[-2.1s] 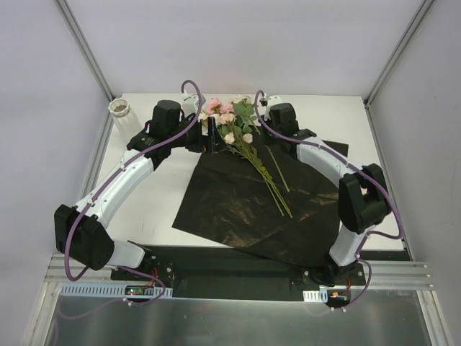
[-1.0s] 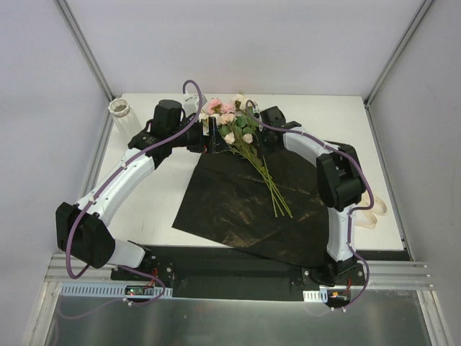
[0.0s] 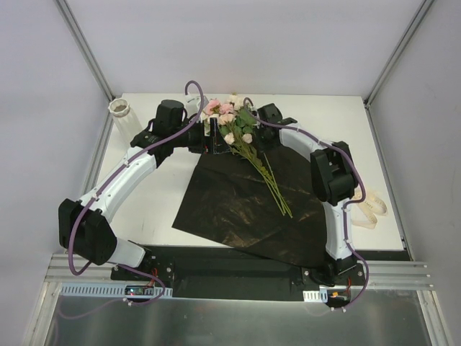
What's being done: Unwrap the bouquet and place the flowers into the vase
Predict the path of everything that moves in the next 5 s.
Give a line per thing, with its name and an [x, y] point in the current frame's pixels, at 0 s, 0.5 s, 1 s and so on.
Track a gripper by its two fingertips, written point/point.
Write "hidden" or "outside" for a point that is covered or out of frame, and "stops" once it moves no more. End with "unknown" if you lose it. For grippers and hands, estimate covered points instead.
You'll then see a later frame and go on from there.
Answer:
white rose stem with bud: [256, 137] [271, 117] [233, 122] [196, 123] [166, 102] [93, 60] [35, 22] [64, 18] [66, 24] [69, 31] [76, 43]
robot's left gripper: [215, 147]/[230, 148] [216, 148]/[231, 148] [215, 145]/[226, 145] [208, 140]/[214, 139] [210, 139]/[210, 139] [140, 86]/[140, 86] [56, 42]/[56, 42] [68, 33]/[68, 33] [74, 33]/[74, 33] [83, 41]/[83, 41] [89, 54]/[89, 54]
robot's right gripper: [263, 150]/[263, 150] [275, 139]/[275, 139] [231, 147]/[231, 147] [215, 156]/[215, 156] [210, 157]/[215, 154] [229, 146]/[241, 139] [236, 150]/[248, 142] [238, 149]/[250, 141] [238, 149]/[251, 141] [238, 152]/[250, 144] [236, 154]/[248, 147]

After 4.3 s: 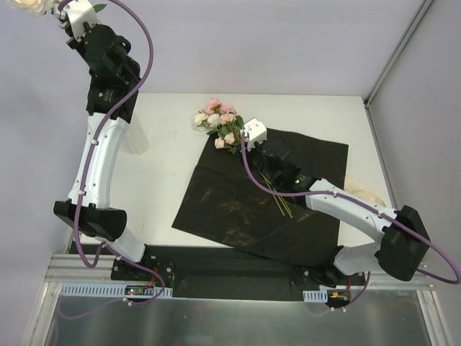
white rose stem with bud: [66, 27] [74, 39] [82, 50] [89, 62] [69, 68] [63, 67] stops
robot's left gripper: [77, 38]/[77, 38] [89, 50]/[89, 50] [98, 70]/[98, 70] [101, 83]/[111, 77] [105, 99]/[130, 85] [182, 125]/[204, 123] [204, 141]/[222, 143] [204, 142]/[222, 144] [204, 143]/[222, 144] stops
robot's right gripper: [238, 151]/[250, 143] [237, 154]/[248, 146] [236, 155]/[248, 147] [235, 155]/[247, 147] [234, 156]/[245, 148] [245, 150]/[256, 144] [269, 165]/[271, 164] [258, 168]/[261, 166] [258, 172]/[261, 169] [257, 173]/[260, 171] [260, 170]/[260, 170]

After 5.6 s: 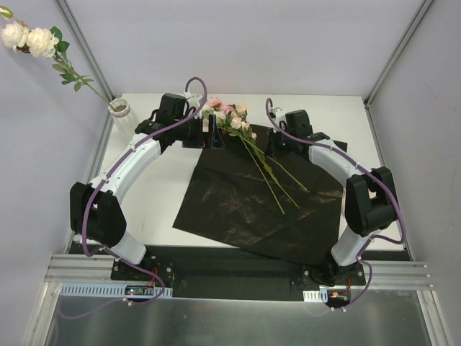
cream rose stem: [244, 140] [240, 146] [236, 149] [232, 153] [232, 153] [233, 151] [230, 149] [223, 135] [218, 136] [204, 133] [198, 129]
peach rose spray: [254, 144] [249, 147] [248, 149] [248, 151] [248, 151] [248, 151] [248, 155] stops
robot's left gripper: [207, 145]/[224, 145] [210, 146]/[226, 146] [210, 146]/[226, 147] [211, 147]/[227, 147] [211, 147]/[227, 147] [211, 148]/[227, 148] [212, 148]/[228, 147] [212, 147]/[228, 147] [210, 147]/[223, 146] [209, 145]/[215, 143] [212, 146]/[213, 145]
robot's right gripper: [266, 153]/[266, 153] [253, 159]/[253, 159] [246, 167]/[251, 164] [242, 167]/[246, 164] [240, 164]/[242, 162] [240, 161]/[240, 161] [242, 162]/[242, 162] [231, 148]/[231, 148] [226, 152]/[226, 152] [214, 155]/[214, 155] [211, 157]/[211, 157]

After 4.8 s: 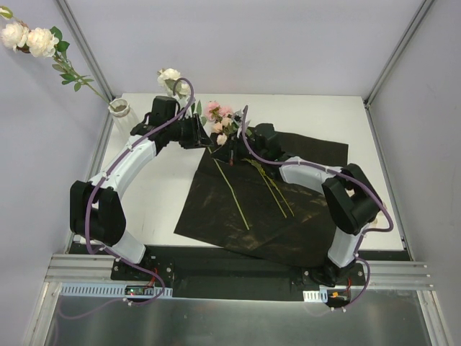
cream rose stem: [202, 133] [191, 121] [67, 39] [74, 21] [78, 27] [88, 38] [105, 56] [89, 66] [90, 61] [86, 62] [86, 61]
robot's left gripper: [210, 144]/[213, 143] [202, 140]/[202, 140] [97, 53]/[97, 53] [74, 34]/[74, 34] [68, 25]/[68, 25] [83, 48]/[83, 48] [104, 75]/[104, 74] [101, 102]/[125, 90] [134, 113]/[159, 103] [217, 155]/[233, 153] [227, 157]/[242, 158]
robot's right gripper: [211, 155]/[211, 155] [215, 161]/[220, 157] [231, 151]/[236, 147] [234, 152]/[240, 148] [233, 154]/[238, 151] [233, 154]/[238, 151] [233, 155]/[238, 152] [233, 155]/[239, 152] [238, 153]/[244, 150] [260, 162]/[267, 160] [268, 172]/[272, 170]

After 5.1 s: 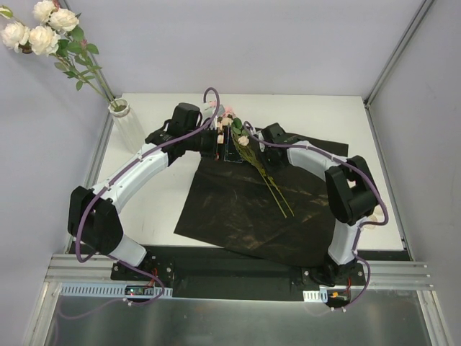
peach rose spray: [246, 154] [247, 155] [249, 147] [252, 135] [243, 126] [222, 130] [218, 130] [212, 130] [151, 70] [97, 42] [89, 39]
robot's left gripper: [227, 158]/[242, 159] [228, 163]/[243, 163] [228, 164]/[243, 164] [227, 165]/[242, 164] [226, 159]/[239, 159] [213, 146]/[226, 146] [217, 145]/[223, 145] [215, 144]/[215, 144] [164, 94]/[164, 94] [84, 42]/[84, 42] [87, 45]/[87, 45]
robot's right gripper: [268, 175]/[272, 172] [266, 176]/[271, 173] [265, 175]/[267, 174] [269, 166]/[269, 166] [255, 158]/[255, 158] [231, 166]/[231, 166] [226, 167]/[226, 167] [219, 169]/[222, 167] [234, 160]/[240, 156] [238, 159]/[244, 155] [240, 159]/[246, 155]

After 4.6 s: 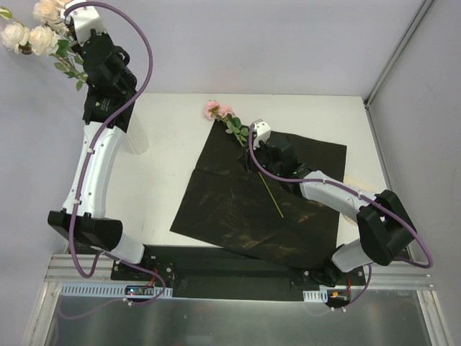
peach rose spray: [83, 35] [91, 41] [99, 48] [107, 70] [110, 75] [114, 74] stops
pink rose stem: [241, 143] [241, 143] [241, 143] [241, 143] [241, 143] [241, 143] [240, 144] [241, 142] [241, 136] [235, 127] [232, 125]
robot's left gripper: [86, 41]/[86, 41] [85, 44]/[85, 44] [97, 64]/[97, 64] [95, 79]/[115, 72] [109, 101]/[137, 90] [193, 131]/[213, 129] [212, 151]/[228, 150] [213, 152]/[228, 151] [219, 152]/[231, 150] [228, 144]/[238, 139] [239, 138]/[244, 136]
robot's right gripper: [239, 159]/[245, 155] [240, 159]/[246, 155] [240, 159]/[246, 156] [241, 162]/[247, 158] [243, 161]/[249, 158] [251, 162]/[257, 160] [251, 164]/[255, 162] [254, 165]/[254, 165] [252, 156]/[252, 156] [250, 155]/[250, 155] [247, 156]/[247, 156]

